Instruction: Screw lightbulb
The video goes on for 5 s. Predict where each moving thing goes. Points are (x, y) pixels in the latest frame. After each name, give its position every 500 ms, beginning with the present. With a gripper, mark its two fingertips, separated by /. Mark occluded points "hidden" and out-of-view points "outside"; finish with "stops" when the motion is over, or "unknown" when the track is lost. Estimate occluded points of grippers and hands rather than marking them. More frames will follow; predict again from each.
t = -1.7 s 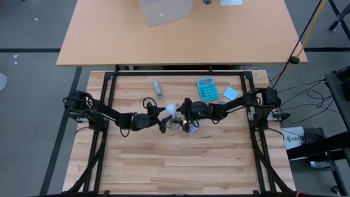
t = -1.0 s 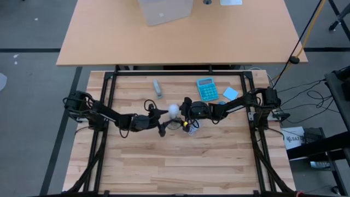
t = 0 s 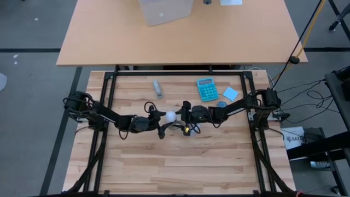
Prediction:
robot's right gripper: (172, 125)/(173, 114) (173, 124)/(174, 113) (173, 124)/(174, 113) (174, 124)/(175, 113) (175, 124)/(177, 112) (174, 121)/(175, 110) (173, 115)/(173, 112) (167, 115)/(167, 115) (167, 115)/(167, 115) (169, 114)/(169, 114) (170, 115)/(170, 115)

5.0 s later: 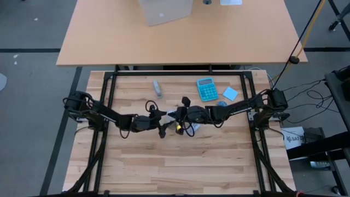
robot's left gripper: (170, 113)/(174, 122) (170, 114)/(174, 123) (167, 112)/(172, 120) (165, 109)/(170, 118) (161, 107)/(168, 114) (164, 110)/(170, 119) (166, 109)/(172, 117) stops

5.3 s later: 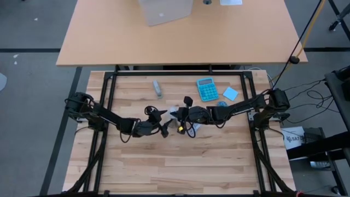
robot's left gripper: (167, 110)/(173, 118) (167, 110)/(173, 118) (167, 115)/(173, 124) (161, 117)/(162, 118) (169, 117)/(169, 117) (171, 118)/(171, 118) (172, 117)/(172, 117) (172, 119)/(172, 119) (172, 118)/(172, 118) (171, 116)/(171, 116) (170, 116)/(170, 116)
robot's right gripper: (170, 114)/(170, 114) (171, 111)/(171, 111) (173, 107)/(173, 107) (179, 102)/(179, 102) (181, 105)/(181, 105) (181, 105)/(181, 105) (179, 105)/(179, 105) (177, 100)/(177, 100) (175, 105)/(175, 105) (176, 107)/(176, 107) (176, 109)/(176, 109)

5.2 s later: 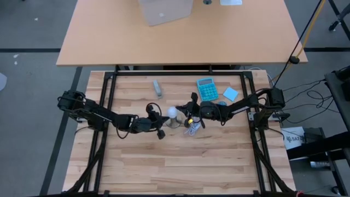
robot's right gripper: (176, 110)/(176, 110) (177, 113)/(177, 113) (178, 107)/(178, 107) (176, 106)/(176, 106) (176, 109)/(176, 109) (177, 112)/(177, 112) (177, 117)/(177, 117) (180, 111)/(180, 111) (179, 106)/(179, 106) (178, 107)/(178, 107) (178, 111)/(178, 111)

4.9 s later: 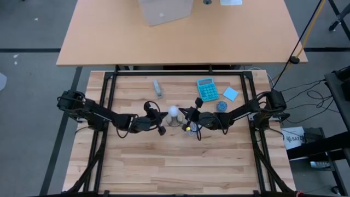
robot's right gripper: (178, 110)/(178, 110) (178, 118)/(178, 118) (182, 114)/(182, 114) (178, 105)/(178, 105) (176, 105)/(176, 105) (177, 107)/(177, 107) (177, 111)/(177, 111) (178, 118)/(178, 118) (181, 110)/(181, 110) (177, 105)/(177, 105) (178, 109)/(178, 109)

